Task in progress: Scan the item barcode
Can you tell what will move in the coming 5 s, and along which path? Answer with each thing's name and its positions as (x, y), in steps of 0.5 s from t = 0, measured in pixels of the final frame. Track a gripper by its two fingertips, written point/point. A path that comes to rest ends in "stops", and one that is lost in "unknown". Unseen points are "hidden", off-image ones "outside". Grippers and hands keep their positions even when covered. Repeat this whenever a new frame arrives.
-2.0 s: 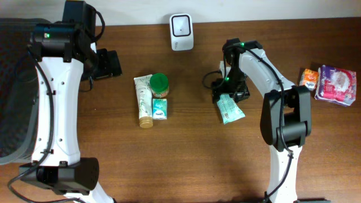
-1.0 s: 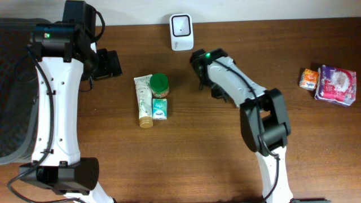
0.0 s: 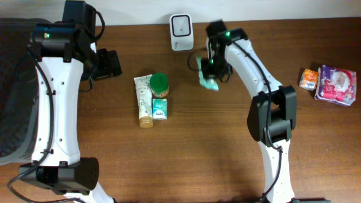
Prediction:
mint green wipes packet: (206, 75) hidden hidden (314, 86) (309, 98) stops
green-lidded jar: (160, 85) (160, 85) (160, 85) (160, 85) (160, 85) (160, 85) (160, 85) (160, 85) (161, 86) (187, 90) (197, 91)
robot's left gripper: (81, 81)/(114, 72) (81, 81)/(114, 72) (81, 81)/(114, 72) (81, 81)/(114, 72) (81, 81)/(114, 72) (81, 81)/(114, 72) (114, 69)/(143, 59) (144, 74)/(170, 72) (153, 86)/(169, 87) (176, 91)/(194, 83) (178, 67)/(206, 64)
robot's right gripper: (209, 78)/(209, 78) (179, 23)/(180, 23) (274, 37)/(275, 37) (301, 83)/(329, 90) (291, 61)/(319, 77) stops

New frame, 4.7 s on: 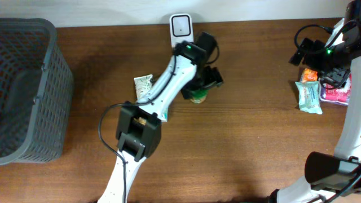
green-lidded jar: (198, 91) (197, 90) (196, 89) (197, 87) (201, 83) stops
robot's left gripper: (193, 97)/(217, 86) (175, 60)/(198, 70) (191, 80)/(201, 98) (191, 87)/(207, 87) (193, 76)/(217, 64) (97, 40)/(127, 33) (89, 41)/(119, 33) stops
robot's right gripper: (291, 61)/(319, 77) (291, 61)/(319, 77) (291, 61)/(319, 77) (291, 61)/(319, 77) (291, 61)/(319, 77) (291, 61)/(319, 77) (291, 60)/(319, 76) (192, 75)/(218, 75) (190, 69)/(216, 70) (189, 79)/(213, 80) (191, 83)/(211, 83)

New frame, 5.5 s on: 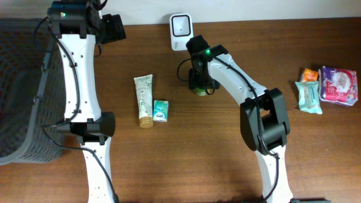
green-lidded jar: (201, 84) hidden hidden hidden (305, 53) (303, 60) (300, 62) (300, 58) stops
robot's right gripper: (194, 86)/(210, 86) (175, 22)/(189, 22) (174, 5)/(187, 6) (242, 8)/(257, 11) (296, 52)/(307, 60) (298, 58)/(318, 72) (286, 53)/(303, 69) (272, 46)/(287, 63) (158, 94)/(181, 90) (156, 113)/(168, 113) (169, 111)/(169, 111)

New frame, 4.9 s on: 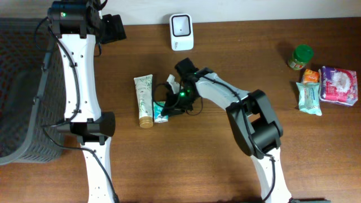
small teal tissue pack: (161, 112) (172, 103) (189, 91) (202, 94) (194, 94) (195, 83) (200, 66) hidden hidden hidden (301, 75)
robot's right gripper: (163, 115)/(163, 115) (172, 107)/(172, 107) (190, 96)/(190, 96) (205, 99)/(205, 99) (196, 98)/(196, 98) (194, 90)/(194, 90) (208, 42)/(208, 42) (187, 22)/(187, 22) (195, 22)/(195, 22) (332, 63)/(332, 63) (318, 56)/(330, 66)

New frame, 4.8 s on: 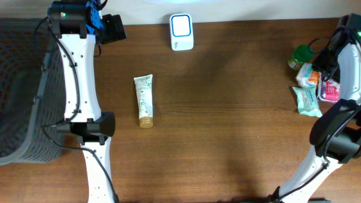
small teal tissue pack: (305, 74) (293, 76) stops
white tube with gold cap: (144, 100) (144, 100) (144, 100) (144, 101) (143, 102) (148, 102) (174, 108) (185, 110) (182, 108) (190, 101) (189, 107)
robot's left gripper: (89, 41)/(119, 33) (89, 41)/(119, 33) (97, 41)/(126, 33) (126, 93)/(154, 94) (132, 101)/(154, 102) (140, 105)/(142, 105) (172, 110)/(185, 110) (194, 107)/(211, 122) (180, 106)/(191, 118) (203, 109)/(203, 109) (191, 108)/(194, 108)
robot's right gripper: (319, 70)/(332, 78) (309, 53)/(332, 74) stops

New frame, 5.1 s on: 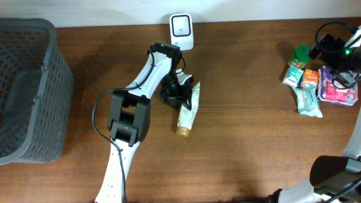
white tube with gold cap: (188, 109) (189, 109) (192, 109) (195, 108) (197, 90) (203, 96) (214, 99) (214, 100) (188, 86) (178, 94) (175, 94)
robot's left gripper: (178, 109)/(192, 110) (178, 84)/(202, 98) (181, 104)/(203, 115) (185, 110)/(186, 111) (194, 91)/(197, 91) (162, 71)/(180, 69) (203, 90)/(223, 103) (209, 97)/(211, 100) (188, 91)/(191, 90) (153, 71)/(176, 71) (153, 84)/(178, 88)

